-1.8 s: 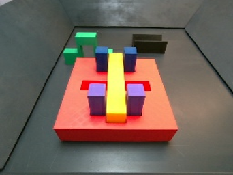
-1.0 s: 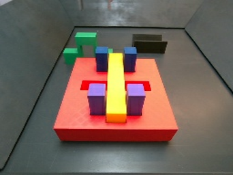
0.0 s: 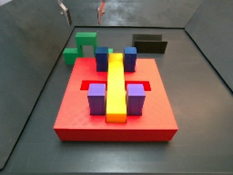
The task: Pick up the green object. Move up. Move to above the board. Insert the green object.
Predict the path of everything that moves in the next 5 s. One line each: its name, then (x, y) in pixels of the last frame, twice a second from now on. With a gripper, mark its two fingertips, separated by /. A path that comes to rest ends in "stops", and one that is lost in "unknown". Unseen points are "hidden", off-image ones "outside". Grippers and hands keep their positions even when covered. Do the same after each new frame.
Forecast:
green arch-shaped block: (87, 50) (87, 50) (87, 50) (88, 50) (88, 50) (88, 50) (87, 49) (85, 49) (83, 48) (84, 47) (83, 36)
gripper: (99, 22)/(70, 24) (99, 27)/(71, 29) (100, 33)/(73, 34) (102, 37)/(76, 38) (101, 41)/(75, 41) (100, 43)/(74, 43) (99, 45)/(74, 44) (91, 44)/(79, 44) (88, 44)/(77, 43) (88, 43)/(77, 42) (87, 29)/(74, 29)

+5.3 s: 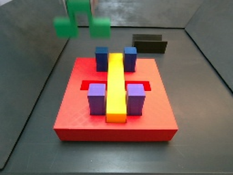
green arch-shaped block: (81, 20) hidden hidden (147, 0) (141, 7) (135, 15) (139, 40) (137, 54) (124, 53) (123, 56) (118, 59)
gripper: (86, 10)/(72, 10) outside outside outside outside outside (150, 35)/(129, 33) (147, 44)/(127, 43) (133, 44)/(113, 43) (133, 47)/(113, 46) (128, 51)/(109, 50)

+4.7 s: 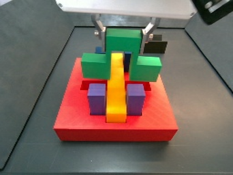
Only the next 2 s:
green arch-shaped block: (122, 58) (116, 59) (116, 63) (118, 67) (117, 69)
gripper: (131, 50)/(112, 49) (126, 52)/(107, 50) (125, 56)/(107, 55) (127, 61)/(109, 59) (126, 63)/(108, 62)

